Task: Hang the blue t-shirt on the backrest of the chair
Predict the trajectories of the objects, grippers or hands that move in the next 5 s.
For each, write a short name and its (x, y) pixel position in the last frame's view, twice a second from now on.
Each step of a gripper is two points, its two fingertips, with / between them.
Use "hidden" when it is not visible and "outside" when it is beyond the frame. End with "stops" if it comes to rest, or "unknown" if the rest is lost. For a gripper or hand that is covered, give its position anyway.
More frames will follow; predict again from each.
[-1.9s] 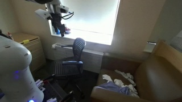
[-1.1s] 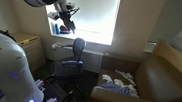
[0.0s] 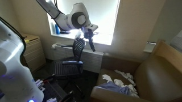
black robot gripper: (93, 48)/(94, 52) (96, 48)/(95, 53) (100, 52)/(97, 57) (105, 59)/(99, 64) (109, 68)/(102, 71) (112, 74)/(104, 76) (115, 79)/(106, 80) (116, 84)/(108, 84) (118, 88)/(110, 88) (118, 91)/(112, 90) (116, 89)/(114, 89)

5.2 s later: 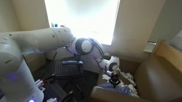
blue t-shirt: (115, 89) (115, 86) (116, 78) (118, 69) (118, 64) (114, 50) (106, 31) (99, 35) (92, 39) (86, 40) (82, 39)
white sock: (107, 78) (106, 76) (100, 80) (94, 85) (92, 87) stops
black robot gripper: (115, 88)/(114, 88) (119, 80)/(118, 80) (121, 67)/(120, 67) (123, 54)/(122, 54) (123, 45)/(122, 45) (118, 28)/(117, 28) (108, 10)/(107, 10) (101, 16)/(100, 16) (93, 23)/(92, 23) (84, 24)/(83, 25) (76, 20)/(75, 21)

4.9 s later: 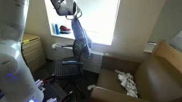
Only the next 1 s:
blue t-shirt: (82, 38) (81, 41) (81, 46)
black robot gripper: (76, 20)/(75, 20) (77, 23)/(76, 23) (76, 26)/(73, 26)

